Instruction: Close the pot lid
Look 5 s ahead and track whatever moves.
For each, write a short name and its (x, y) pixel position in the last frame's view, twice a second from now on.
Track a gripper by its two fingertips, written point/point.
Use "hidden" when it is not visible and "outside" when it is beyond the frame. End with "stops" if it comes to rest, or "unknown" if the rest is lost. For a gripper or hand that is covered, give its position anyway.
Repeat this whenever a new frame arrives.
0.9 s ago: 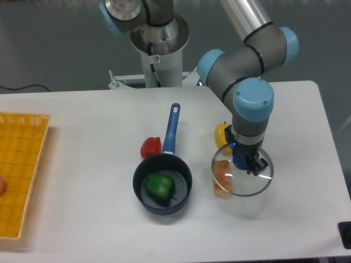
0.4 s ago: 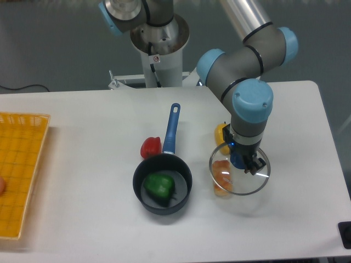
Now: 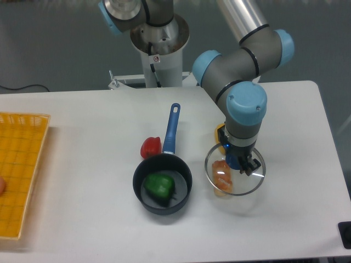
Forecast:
glass pot lid with blue knob: (235, 169) (229, 167) (212, 169) (194, 176) (178, 179) (172, 178) (169, 178) (167, 179) (165, 181) stops
gripper: (242, 171)/(230, 155) (238, 169)/(226, 154) (220, 171)/(207, 156) (201, 178)/(190, 162) (184, 182)/(173, 166) (178, 180)/(167, 164) (176, 179)/(165, 163) (174, 182)/(163, 166) (170, 184)/(159, 168) stops

